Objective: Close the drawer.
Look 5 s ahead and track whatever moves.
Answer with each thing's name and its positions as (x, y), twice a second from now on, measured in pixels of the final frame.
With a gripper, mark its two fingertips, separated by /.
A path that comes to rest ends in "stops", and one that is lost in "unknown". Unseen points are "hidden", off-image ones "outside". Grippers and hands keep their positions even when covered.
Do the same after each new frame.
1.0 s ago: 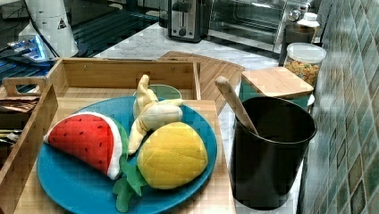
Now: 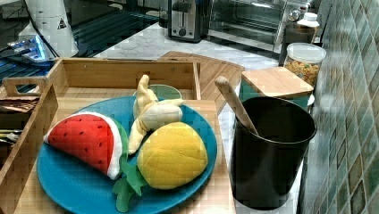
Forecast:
wooden drawer: (123, 90) (123, 90) (123, 90) (123, 90) (123, 90) (123, 90) (123, 91) (122, 92) (122, 93) (120, 101) hidden
black robot gripper: outside outside (180, 31)/(180, 27) (167, 44)/(168, 40) (151, 56)/(152, 52) (141, 66)/(142, 62) (137, 69)/(139, 65) (135, 70)/(137, 67) (133, 72)/(134, 69) (127, 79)/(128, 75) (124, 88)/(125, 84)

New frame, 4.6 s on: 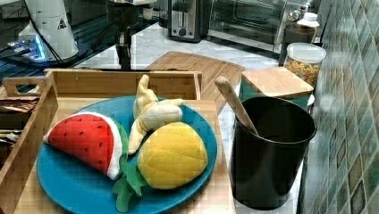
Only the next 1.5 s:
black robot gripper: (126, 80)/(127, 77) (123, 90)/(125, 86) (121, 99)/(123, 95) (120, 106)/(121, 102)

